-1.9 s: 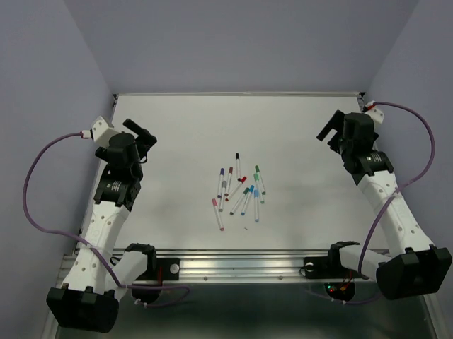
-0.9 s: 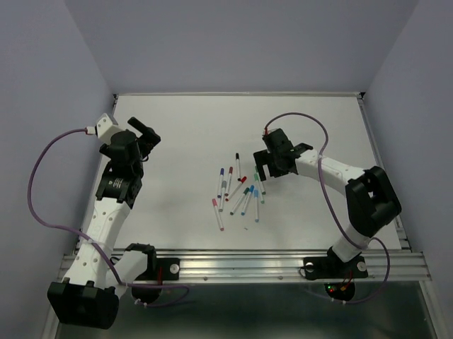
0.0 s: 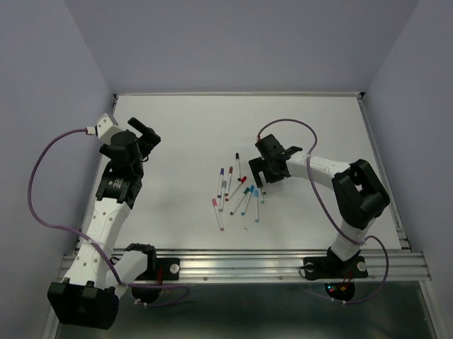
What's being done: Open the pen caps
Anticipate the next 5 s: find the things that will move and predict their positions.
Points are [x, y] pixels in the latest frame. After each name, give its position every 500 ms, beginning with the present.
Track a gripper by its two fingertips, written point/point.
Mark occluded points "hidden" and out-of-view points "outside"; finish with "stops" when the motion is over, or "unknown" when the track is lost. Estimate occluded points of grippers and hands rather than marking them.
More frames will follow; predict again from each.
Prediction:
dark green marker body: [260, 181] [261, 180] [264, 178] [264, 178] [250, 165] [240, 157] [236, 157] [235, 158] [235, 158] [234, 158] [221, 137]
robot's left gripper: [132, 146]/[151, 129] [132, 146]/[150, 129] [132, 146]/[150, 129] [135, 144]/[154, 129] [192, 136]/[209, 131] [220, 144]/[234, 141] [227, 142]/[236, 140] [227, 140]/[235, 138] [228, 140]/[235, 139] [231, 139]/[233, 139] [223, 132]/[225, 131]
robot's right gripper: [261, 184]/[282, 176] [259, 183]/[278, 177] [262, 181]/[266, 180] [264, 180]/[266, 179] [249, 156]/[251, 155] [236, 160]/[238, 159] [232, 158]/[234, 157] [232, 162]/[234, 161] [232, 161]/[234, 160] [232, 161]/[233, 161] [230, 178]/[230, 176]

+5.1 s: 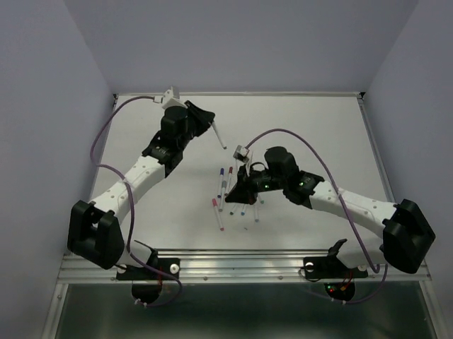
dark green marker body: [217, 132] [202, 128] [219, 146] [222, 147] [237, 157] [250, 171] [283, 166] [292, 171] stops
robot's left gripper: [211, 115]/[213, 113] [194, 112]/[196, 110] [213, 131]/[216, 129] [214, 130]/[216, 129] [228, 138]/[230, 137] [188, 115]/[189, 113] [184, 150]/[187, 148] [184, 160]/[187, 159] [179, 164]/[192, 159] [177, 152]/[197, 143] [175, 157]/[195, 148]
robot's right gripper: [225, 199]/[225, 199] [223, 193]/[229, 186] [210, 154]/[225, 145] [214, 150]/[216, 149] [230, 161]/[231, 160] [238, 181]/[240, 180] [279, 167]/[282, 167] [290, 167]/[296, 167] [282, 168]/[305, 167] [262, 170]/[284, 165] [254, 187]/[275, 179]

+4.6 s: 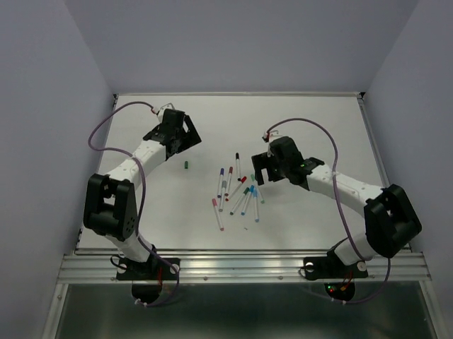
light green marker body: [258, 189] [259, 189] [260, 189] [261, 188] [261, 183] [250, 168] [242, 165] [239, 163] [236, 165] [229, 162] [209, 120]
light green cap: [253, 177] hidden hidden hidden hidden [243, 156] [237, 155] hidden hidden hidden hidden
robot's left gripper: [177, 150]/[197, 141] [175, 158]/[195, 148] [175, 157]/[195, 147] [175, 157]/[194, 147] [183, 153]/[202, 145] [222, 146]/[237, 142] [231, 148]/[243, 144] [237, 148]/[240, 147] [234, 150]/[236, 149] [224, 144]/[226, 142] [200, 108]/[202, 106]
robot's right gripper: [257, 176]/[278, 169] [254, 187]/[275, 179] [254, 185]/[275, 178] [259, 184]/[262, 183] [259, 181]/[260, 180] [243, 164]/[245, 163] [236, 158]/[237, 157] [233, 157]/[234, 157] [230, 162]/[232, 162] [231, 187]/[231, 186] [229, 205]/[231, 204]

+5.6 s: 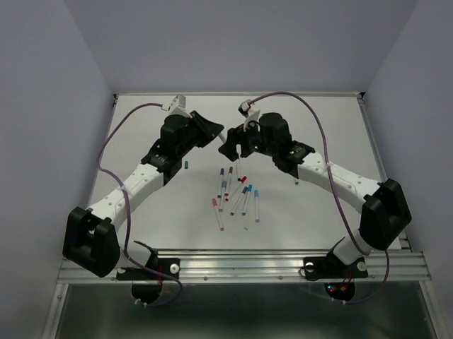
light green marker body: [226, 143] [232, 155] [249, 190] [274, 174] [278, 174] [280, 176] [280, 176] hidden hidden [280, 176] [280, 176]
light blue marker body: [257, 206] [257, 206] [257, 206] [257, 206] [257, 206] [257, 206] [257, 206] [257, 206] [257, 206] [258, 206] [259, 196]
robot's left gripper: [220, 127]/[222, 126] [228, 135]/[230, 133] [201, 107]/[203, 105] [187, 159]/[189, 158] [178, 171]/[180, 170] [179, 168]/[181, 167] [181, 169]/[184, 167] [175, 168]/[188, 161] [168, 158]/[188, 146] stops
robot's right gripper: [218, 150]/[231, 141] [229, 160]/[231, 159] [240, 197]/[242, 196] [270, 180]/[273, 180] [277, 178]/[280, 178] [269, 175]/[284, 174] [264, 163]/[286, 162] [261, 172]/[282, 169] [251, 200]/[273, 195] [254, 205]/[268, 202] [259, 203]/[261, 203]

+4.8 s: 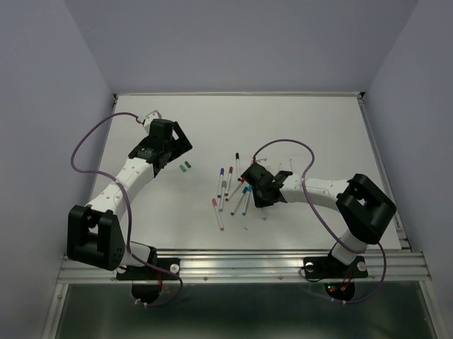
light blue marker body: [261, 205] [256, 184] [245, 175] [240, 170] [238, 167] [237, 167] [236, 169] [235, 177] [219, 139] [223, 149] [230, 154]
light blue cap: hidden [251, 167] [241, 162] hidden hidden hidden hidden hidden hidden hidden hidden
robot's left gripper: [167, 156]/[187, 145] [191, 154]/[210, 147] [227, 149]/[241, 148] [232, 152]/[241, 150] [235, 152]/[240, 151] [234, 151]/[239, 150] [236, 150]/[238, 149] [235, 162]/[237, 161] [210, 116]/[212, 114] [219, 135]/[221, 134] [222, 136]/[224, 134]
robot's right gripper: [259, 204]/[260, 203] [256, 188]/[258, 188] [241, 174]/[242, 173] [236, 168]/[237, 167] [233, 163]/[234, 162] [233, 165]/[234, 165] [233, 166]/[234, 166] [235, 182]/[236, 182] [242, 226]/[242, 226] [227, 160]/[241, 152] [224, 153]/[225, 153]

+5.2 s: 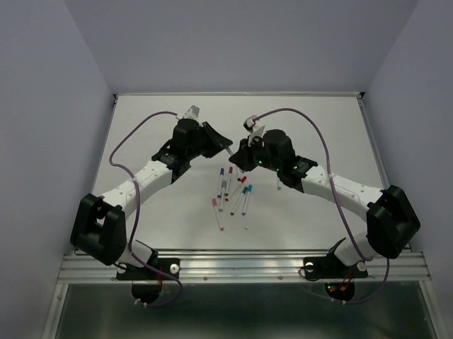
light blue marker body: [232, 156] [261, 181] [280, 177] [287, 177] [287, 178] [287, 178] hidden [287, 178] stops
bright blue capped marker: [247, 200] [247, 200] [247, 200] [247, 200] [247, 200] [247, 200] [249, 200] [253, 199] [251, 189] [246, 174] [241, 174]
robot's left gripper: [227, 140]/[228, 139] [183, 122]/[184, 120] [170, 162]/[172, 160] [175, 174]/[176, 172] [172, 177]/[181, 169] [165, 168]/[182, 153] [163, 162]/[180, 147] [164, 162]/[181, 148] [182, 158]/[199, 147] [221, 156]/[236, 152] [232, 157]/[238, 156]
robot's right gripper: [229, 162]/[231, 161] [250, 196]/[251, 195] [278, 177]/[281, 177] [284, 176]/[287, 176] [281, 177]/[292, 178] [259, 177]/[281, 176] [244, 200]/[267, 196] [249, 199]/[255, 198] [255, 200]/[257, 199] [241, 174]/[244, 173] [236, 171]/[238, 170]

